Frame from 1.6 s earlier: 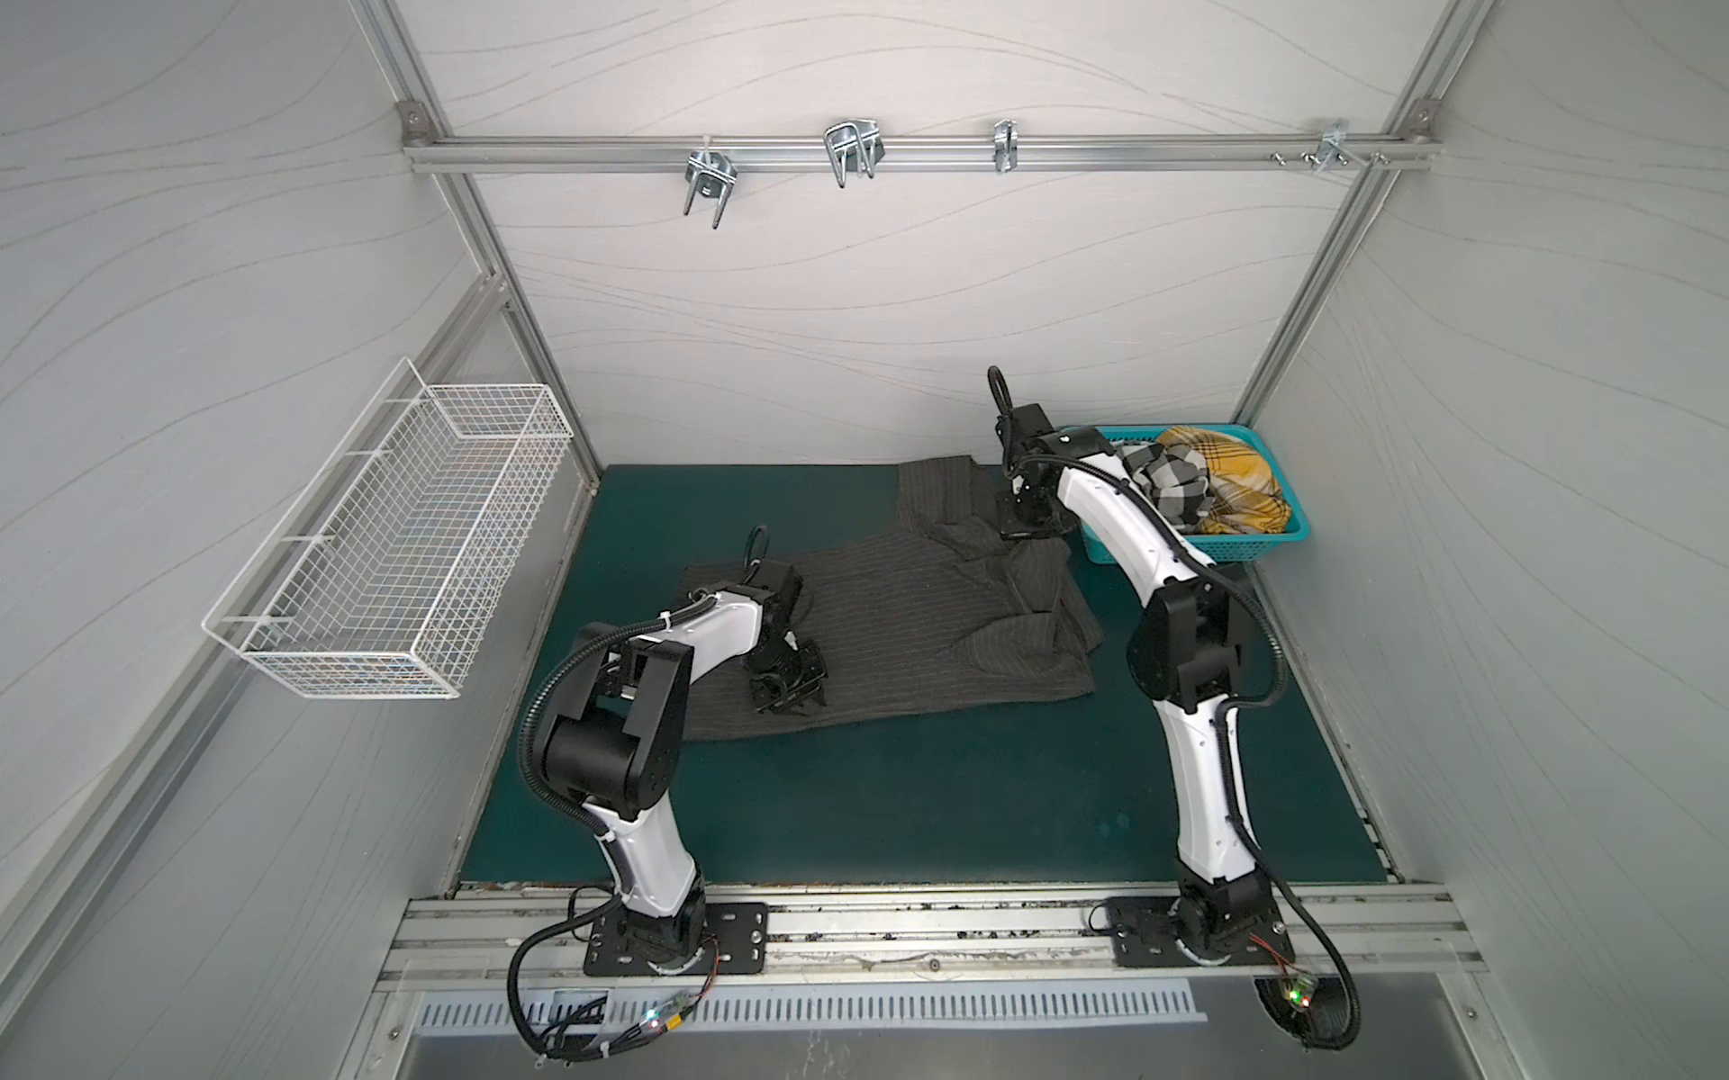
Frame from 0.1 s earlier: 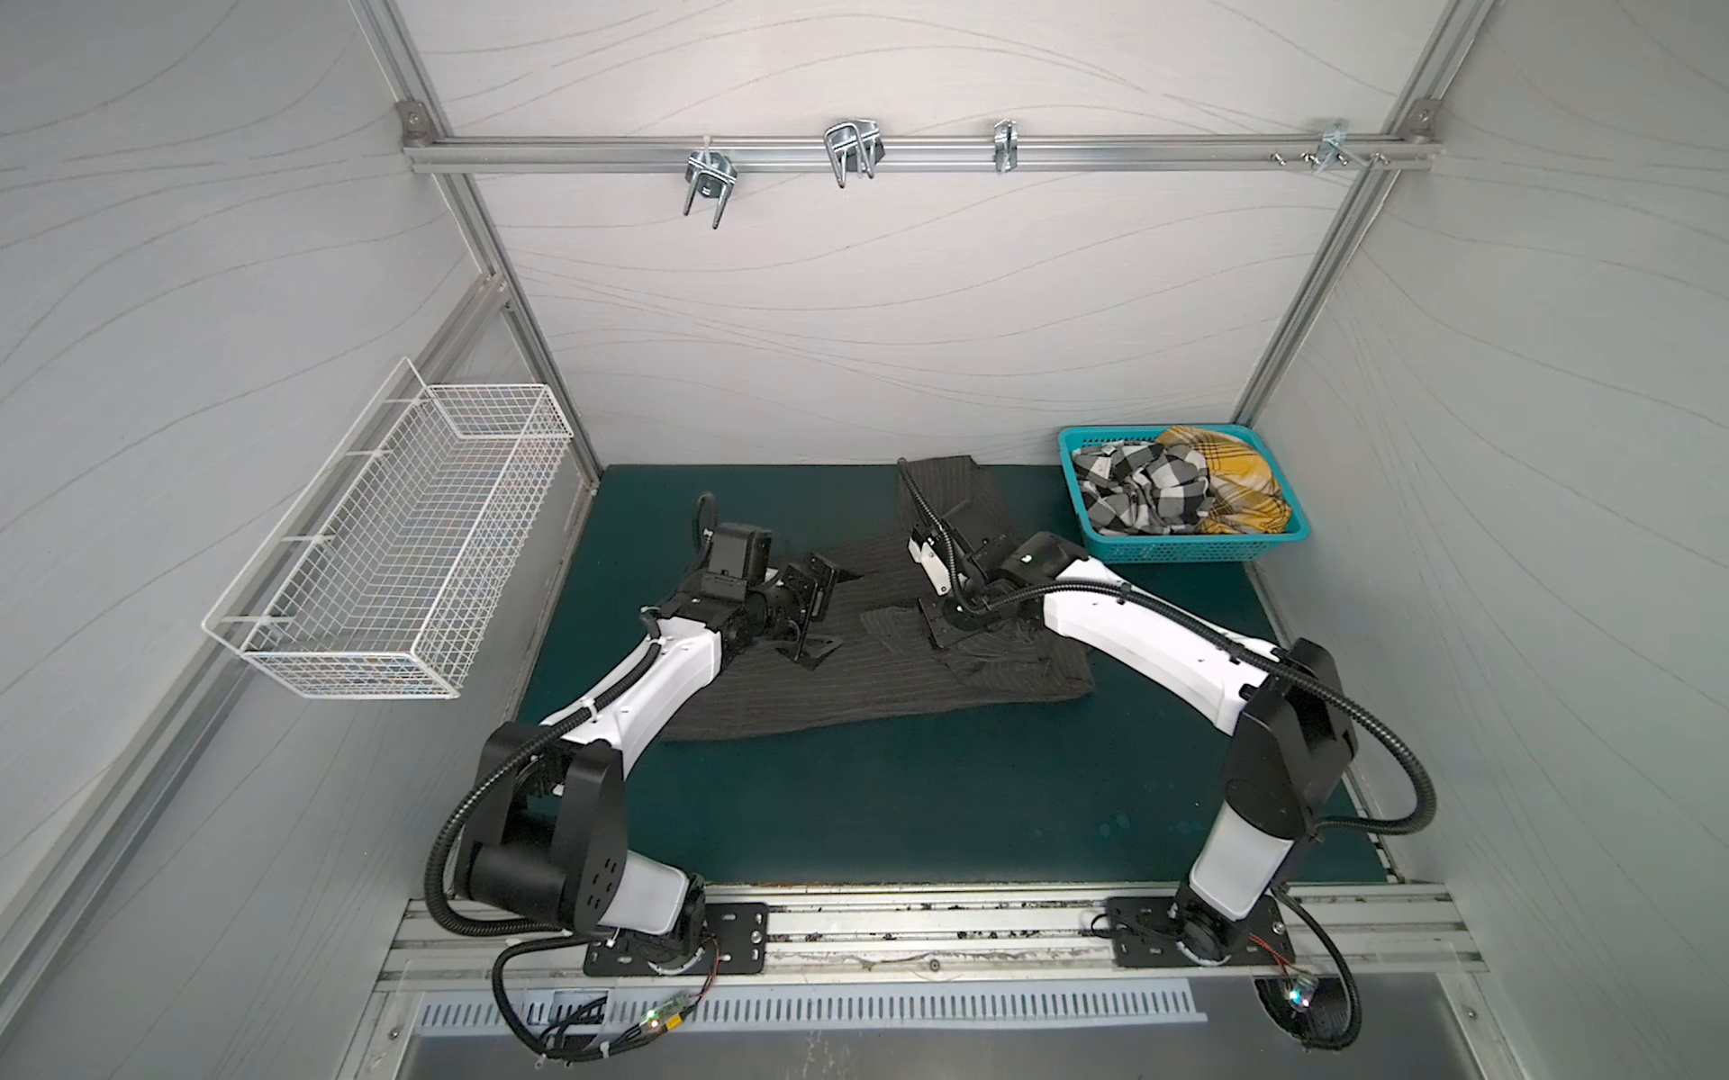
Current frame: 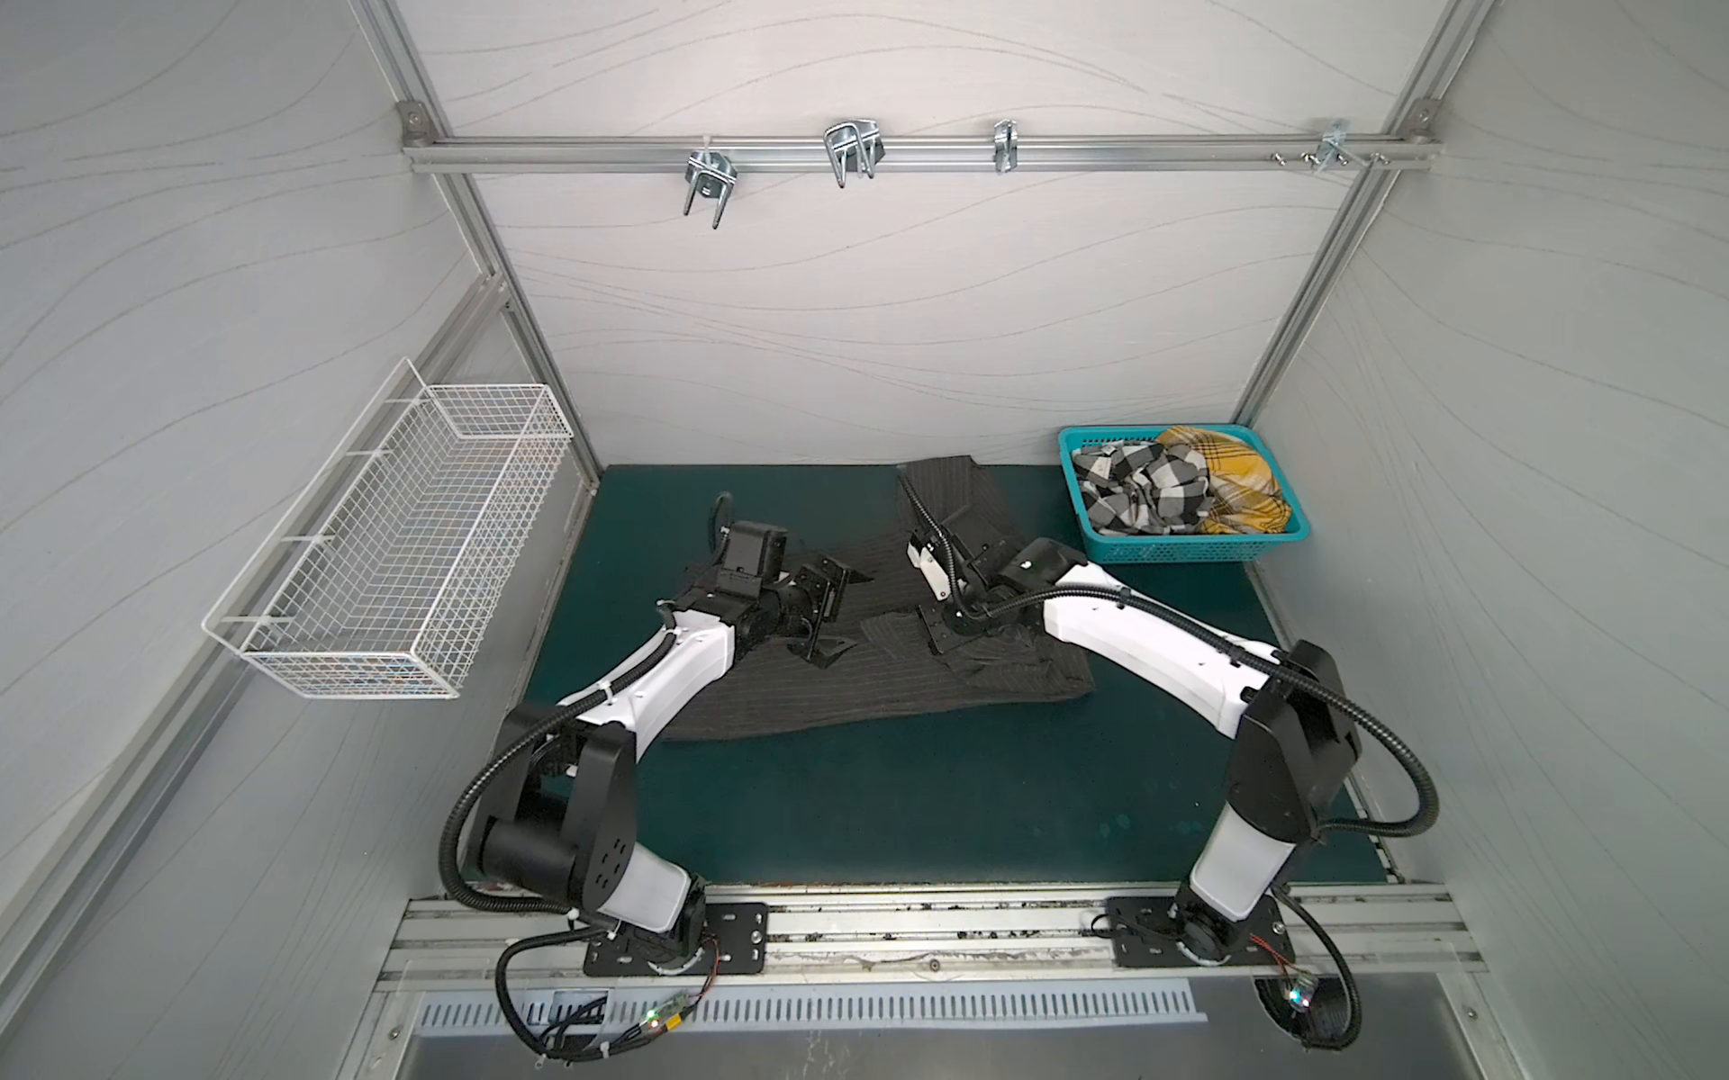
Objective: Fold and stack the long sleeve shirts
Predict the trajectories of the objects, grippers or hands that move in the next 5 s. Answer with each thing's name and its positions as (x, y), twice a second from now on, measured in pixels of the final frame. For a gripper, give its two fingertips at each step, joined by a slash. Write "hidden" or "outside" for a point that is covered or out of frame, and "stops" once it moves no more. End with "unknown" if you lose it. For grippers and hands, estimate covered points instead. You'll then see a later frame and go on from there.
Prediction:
left gripper: (824, 664)/(851, 645) (821, 595)/(844, 577) (818, 526)/(837, 509) (814, 493)/(830, 477) (778, 593)/(792, 575) (759, 607)/(770, 586) (728, 619)/(725, 600) (726, 619)/(719, 602) (736, 604)/(726, 590) (740, 595)/(729, 582) (743, 587)/(732, 573)
right gripper: (937, 640)/(970, 632) (970, 640)/(997, 640) (1003, 640)/(1025, 648) (1023, 647)/(1047, 664) (1040, 644)/(1060, 663) (1061, 631)/(1076, 652) (1064, 624)/(1080, 646) (1055, 642)/(1071, 666) (1049, 631)/(1065, 653) stops

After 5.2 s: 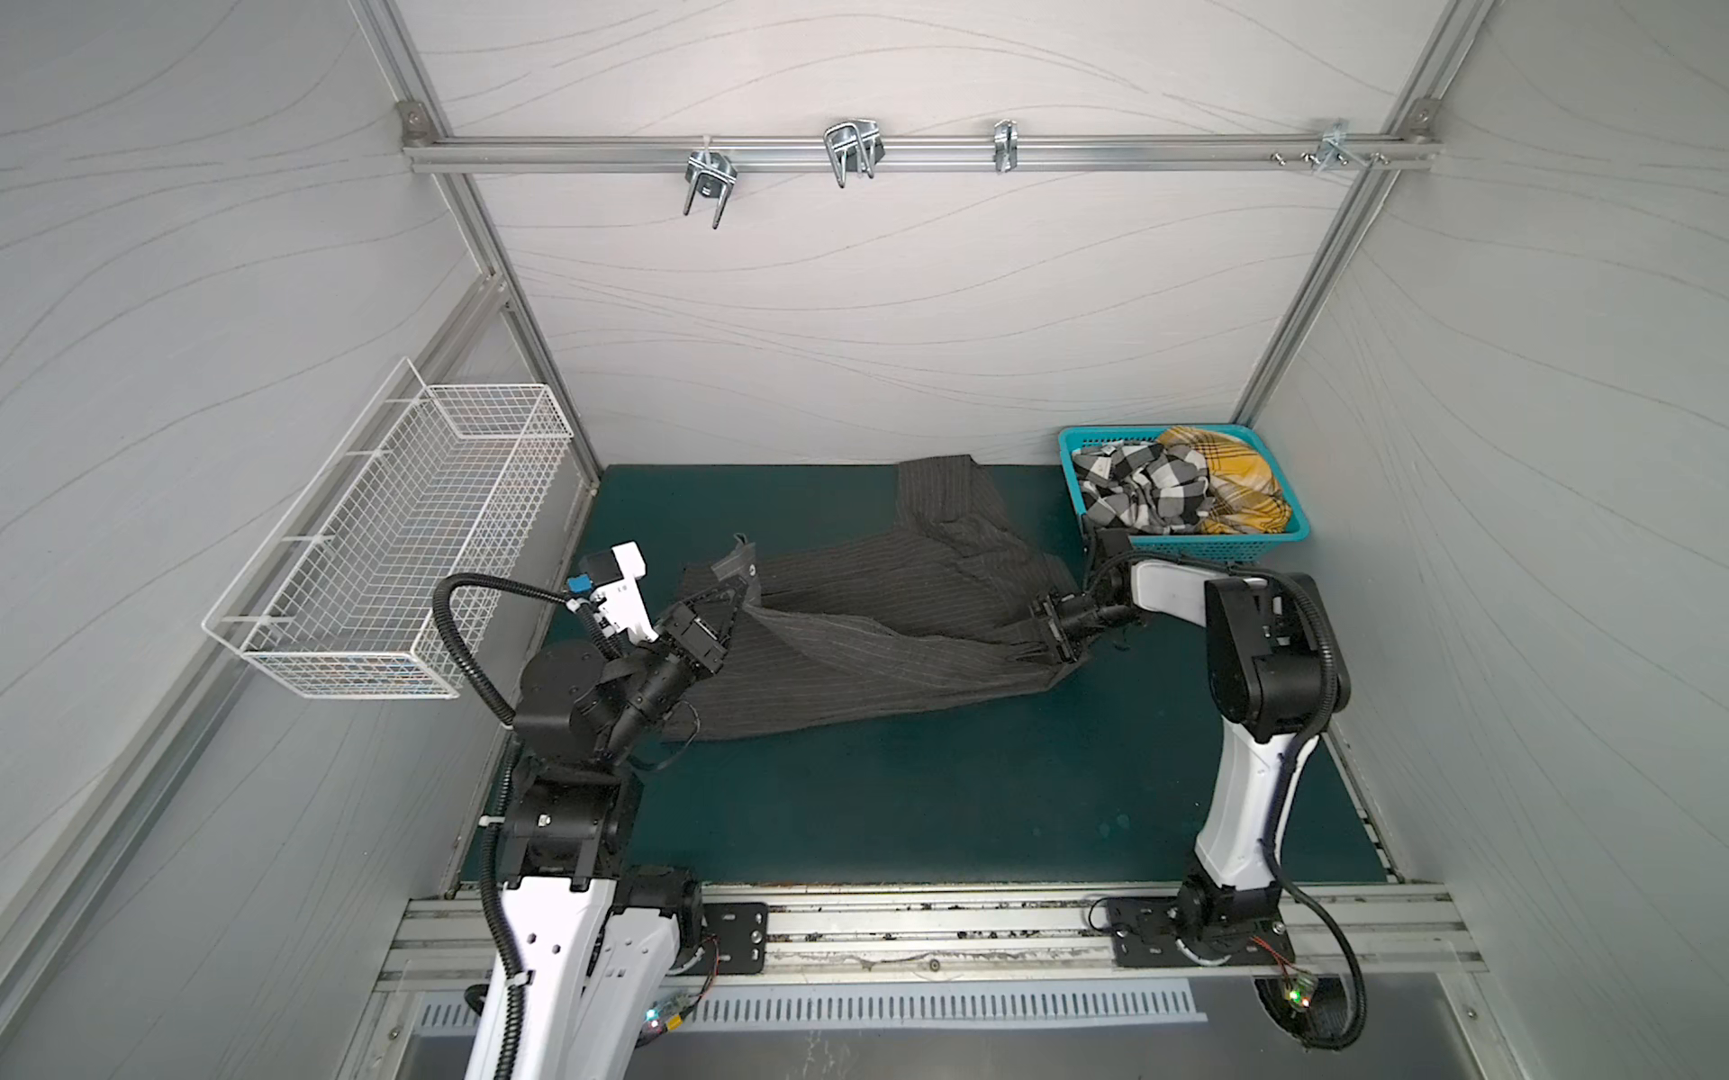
left gripper: (743, 583)/(732, 570) (747, 581)/(737, 567) (733, 572)/(722, 561) (732, 552)/(721, 542) (733, 551)/(723, 540) (731, 560)/(722, 547) (713, 590)/(708, 574) (677, 703)/(685, 687) (673, 640)/(681, 624) (674, 682)/(683, 645) (675, 723)/(686, 665)
right gripper: (1040, 626)/(1056, 648) (1029, 633)/(1045, 655) (1029, 630)/(1047, 654) (1021, 623)/(1040, 647) (1025, 622)/(1044, 647) (1042, 611)/(1059, 634) (1059, 582)/(1075, 604) (1037, 650)/(1053, 672) (1035, 634)/(1051, 656) (1028, 638)/(1044, 664) (1022, 642)/(1038, 672)

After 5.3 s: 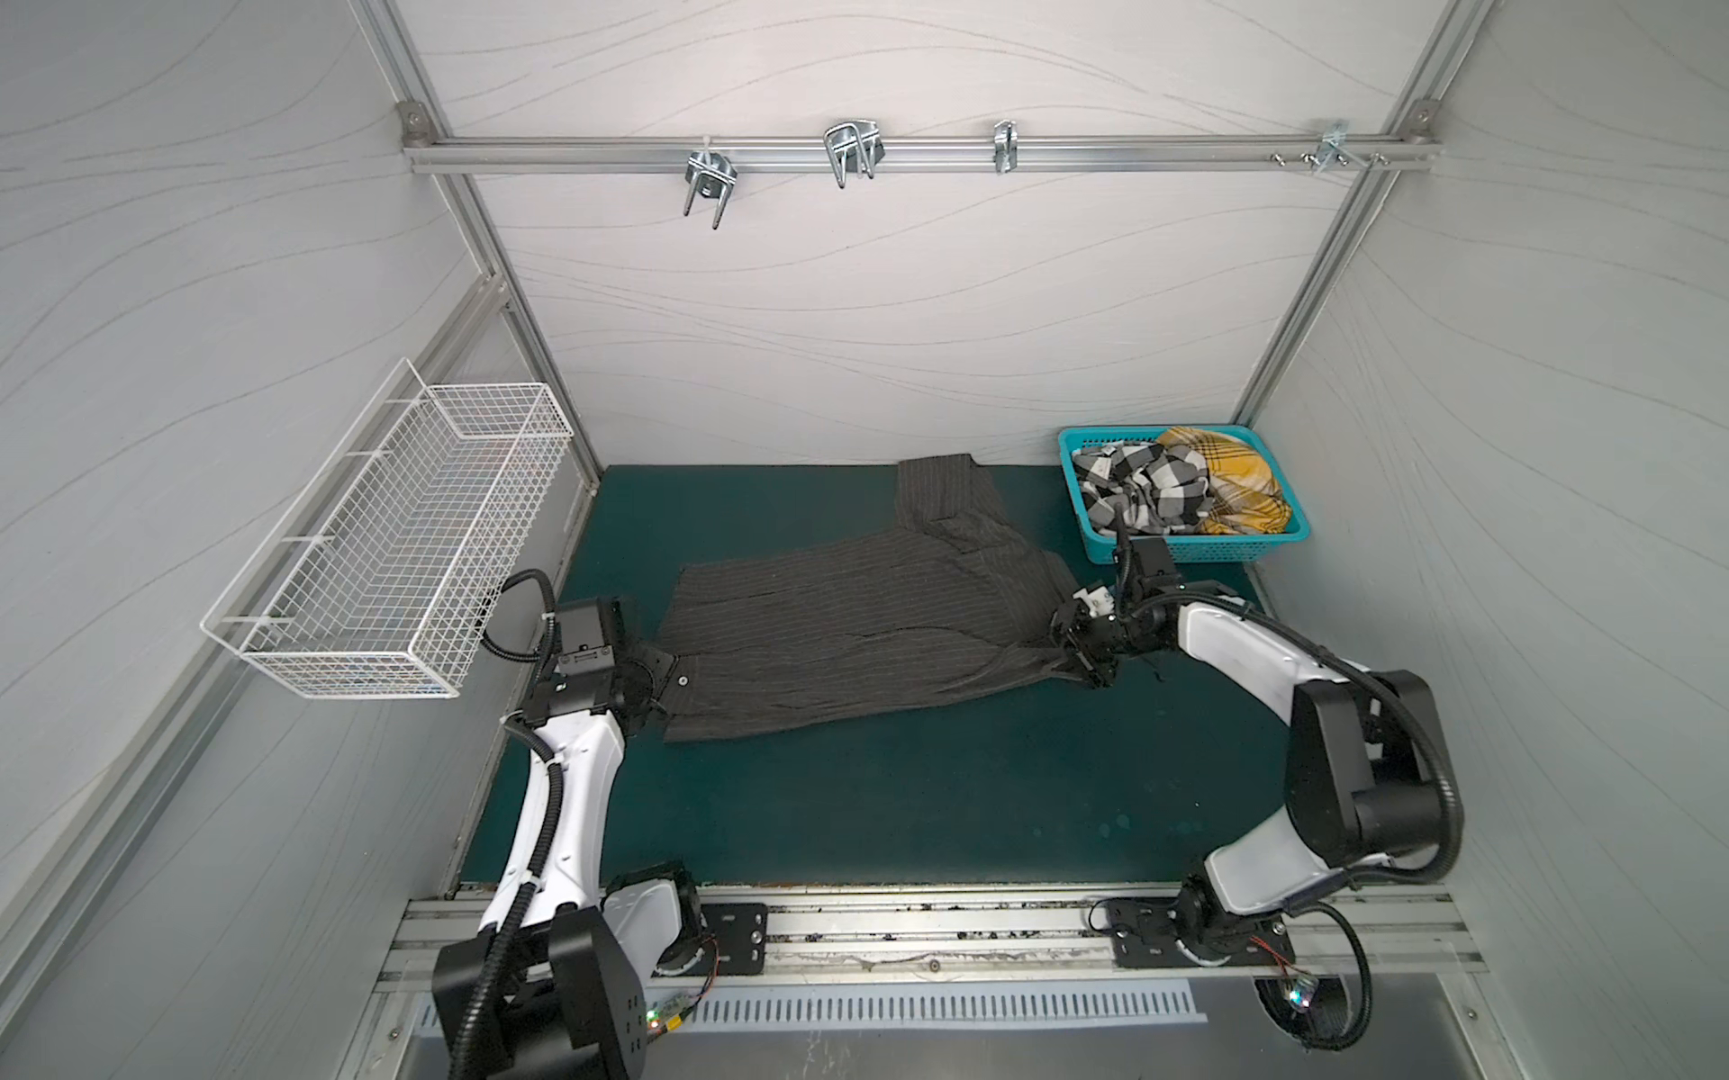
dark grey long sleeve shirt: (881, 618) (891, 637) (902, 655) stops
left gripper: (665, 707)/(675, 667) (680, 728)/(702, 690) (695, 749)/(729, 713) (698, 710)/(735, 678) (696, 629)/(732, 607) (696, 584)/(731, 566) stops
right gripper: (1059, 643)/(1086, 675) (1051, 682)/(1085, 709) (1043, 721)/(1084, 742) (1041, 692)/(1085, 714) (1042, 621)/(1087, 649) (1044, 572)/(1089, 605) (1041, 554)/(1082, 584) (1019, 538)/(1055, 558) (1011, 555)/(1050, 566) (1009, 563)/(1050, 571) (1018, 568)/(1055, 576)

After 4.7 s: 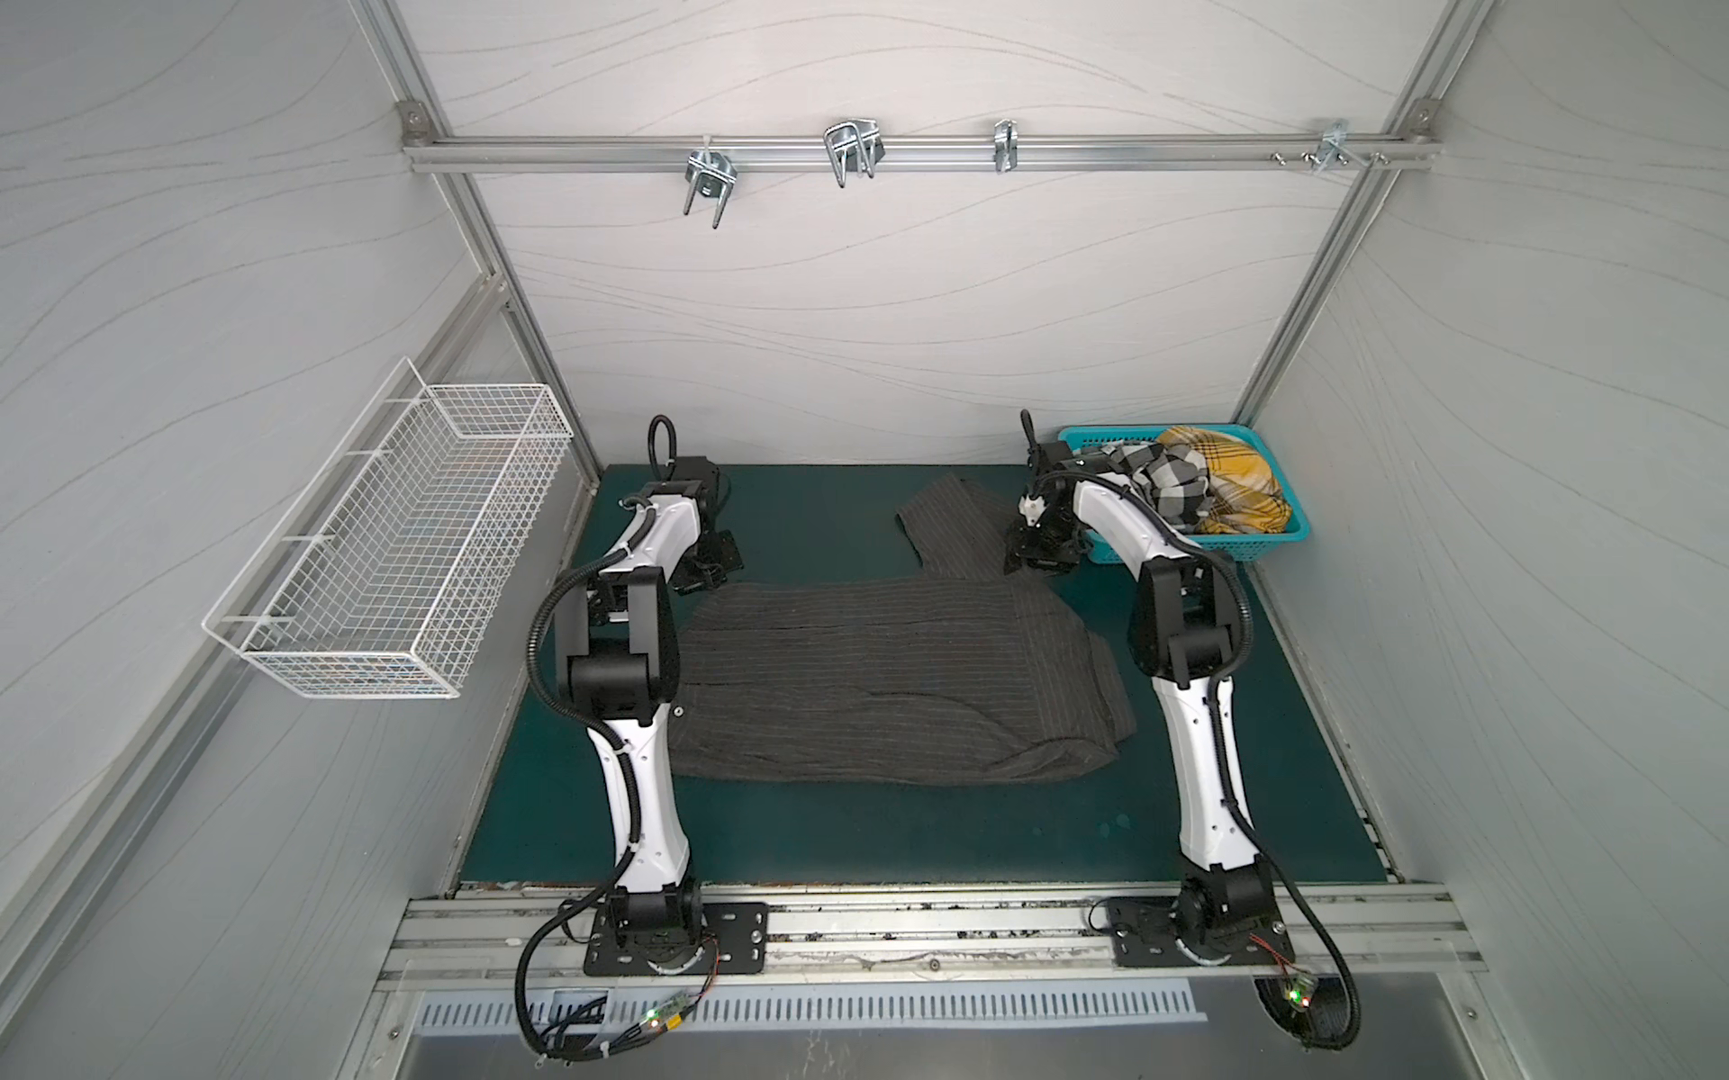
dark grey long sleeve shirt: (905, 664) (905, 664) (905, 662) (903, 661) (902, 664) (910, 677) (910, 678) (910, 678) (910, 692) stops
left gripper: (705, 591)/(740, 570) (706, 591)/(739, 570) (710, 589)/(736, 572) (701, 579)/(722, 562) (687, 621)/(706, 604) (674, 664)/(695, 648) (666, 664)/(691, 646) (708, 652)/(739, 629) (749, 664)/(784, 638) (754, 649)/(790, 624) (764, 630)/(804, 604)
right gripper: (1010, 564)/(1051, 572) (1020, 568)/(1054, 576) (1017, 560)/(1045, 569) (1018, 544)/(1043, 552) (1036, 583)/(1060, 591) (1050, 636)/(1079, 644) (1046, 650)/(1084, 660) (1036, 640)/(1079, 649) (1031, 669)/(1071, 674) (1030, 604)/(1067, 616) (1010, 530)/(1048, 545)

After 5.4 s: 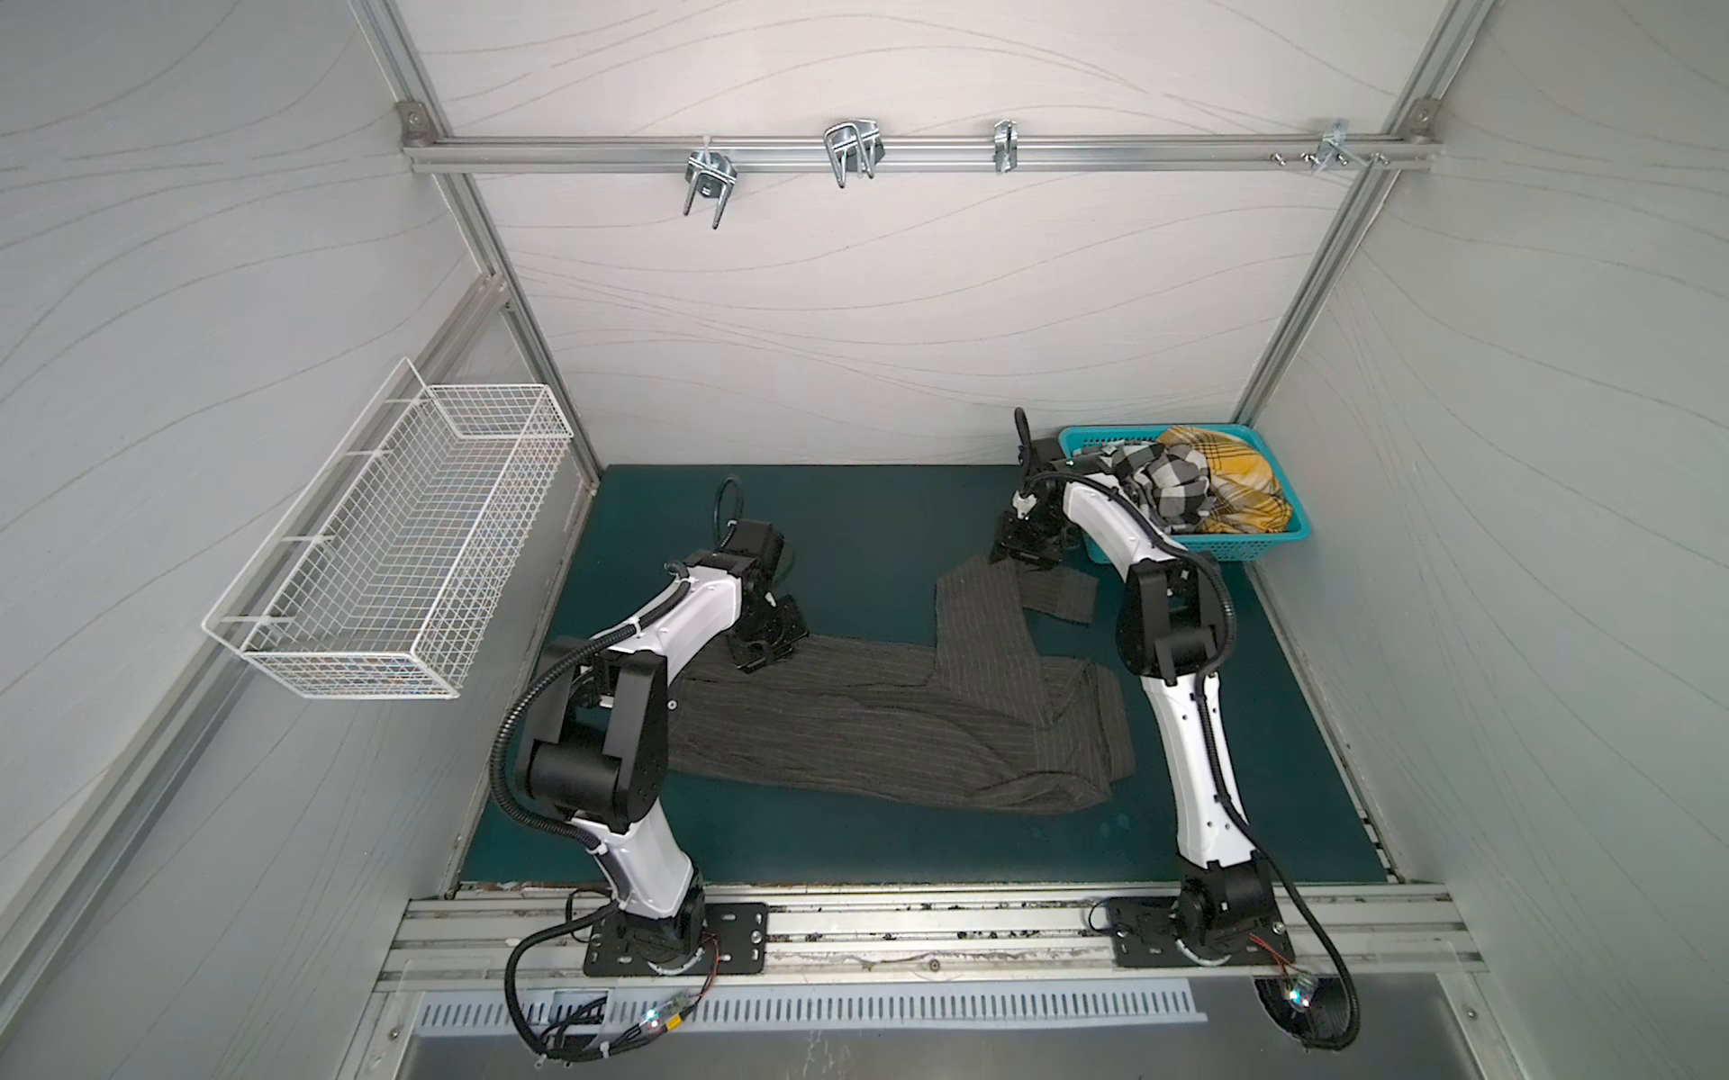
left gripper: (762, 664)/(800, 643) (762, 672)/(800, 648) (768, 668)/(806, 644) (839, 633)/(879, 611) (901, 610)/(939, 594) (904, 624)/(937, 611) (895, 620)/(922, 607) (837, 587)/(856, 574) (808, 556)/(821, 543) (821, 529)/(835, 516) (811, 528)/(825, 515)
right gripper: (997, 556)/(1035, 564) (981, 562)/(1008, 564) (1009, 687)/(1036, 690) (1027, 726)/(1058, 730) (1035, 724)/(1070, 729) (1032, 720)/(1068, 727) (1020, 717)/(1057, 725) (994, 721)/(1028, 729) (965, 714)/(997, 721) (931, 690)/(963, 696) (918, 683)/(950, 688)

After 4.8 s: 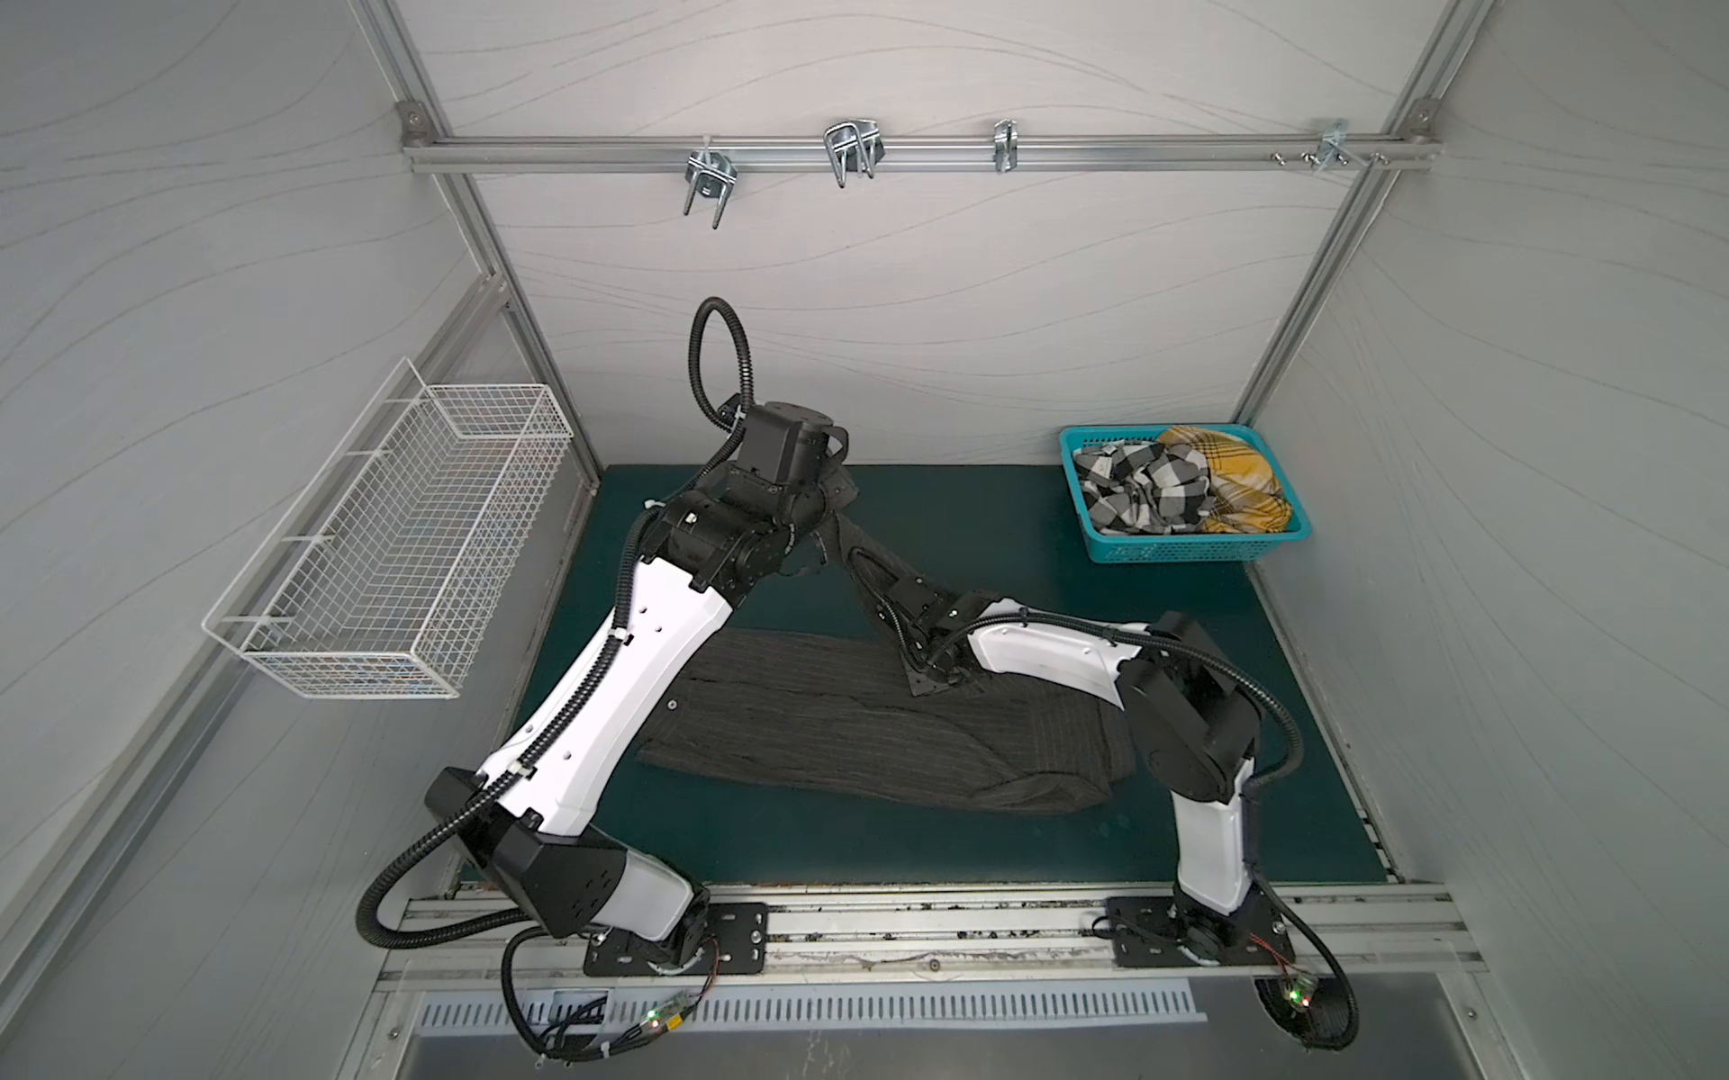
dark grey long sleeve shirt: (886, 707) (886, 712) (886, 721) (886, 721) (887, 722) (889, 724) (889, 726) (889, 726) (885, 720) (867, 691) (854, 670)
left gripper: (829, 513)/(843, 499) (784, 551)/(798, 538) (718, 639)/(732, 624) (719, 651)/(736, 633) (709, 662)/(728, 643) (703, 671)/(722, 652) (692, 680)/(708, 659) (681, 664)/(702, 640) (734, 687)/(766, 663) (721, 687)/(751, 663) (764, 703)/(806, 680)
right gripper: (910, 675)/(943, 680) (929, 695)/(961, 701) (944, 700)/(981, 704) (986, 681)/(1029, 686) (1016, 681)/(1060, 688) (1030, 705)/(1067, 710) (1032, 707)/(1070, 713) (1024, 691)/(1070, 699) (1011, 766)/(1053, 765) (982, 680)/(1021, 685) (962, 659)/(1012, 664)

